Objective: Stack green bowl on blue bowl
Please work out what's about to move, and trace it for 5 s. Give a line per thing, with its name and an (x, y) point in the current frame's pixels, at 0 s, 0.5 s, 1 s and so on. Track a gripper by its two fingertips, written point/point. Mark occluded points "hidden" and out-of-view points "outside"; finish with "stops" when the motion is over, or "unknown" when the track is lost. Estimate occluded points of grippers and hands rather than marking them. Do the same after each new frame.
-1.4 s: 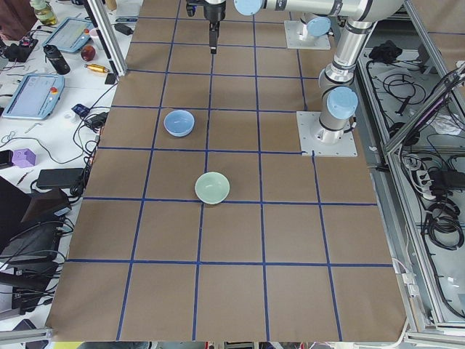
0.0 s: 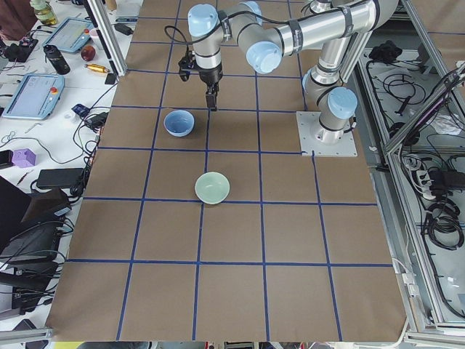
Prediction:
green bowl: (212, 188) (212, 188) (212, 188) (211, 184) (210, 179) (209, 174) (198, 146) (184, 114) (178, 113) (178, 116) (179, 119)
robot gripper: (214, 111)/(212, 107) (216, 159)/(216, 154) (213, 196)/(215, 191) (210, 201)/(211, 196) (207, 198)/(208, 194) (204, 195)/(204, 192) (192, 167)/(193, 164) (180, 134)/(180, 131) (175, 132)/(175, 129) (175, 134)/(175, 132) (176, 136)/(176, 133)

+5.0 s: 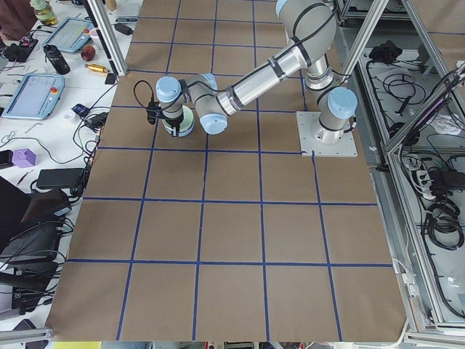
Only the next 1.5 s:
robot gripper: (176, 137)/(176, 134) (176, 126)/(176, 122) (182, 109)/(182, 105) (201, 80)/(201, 76)

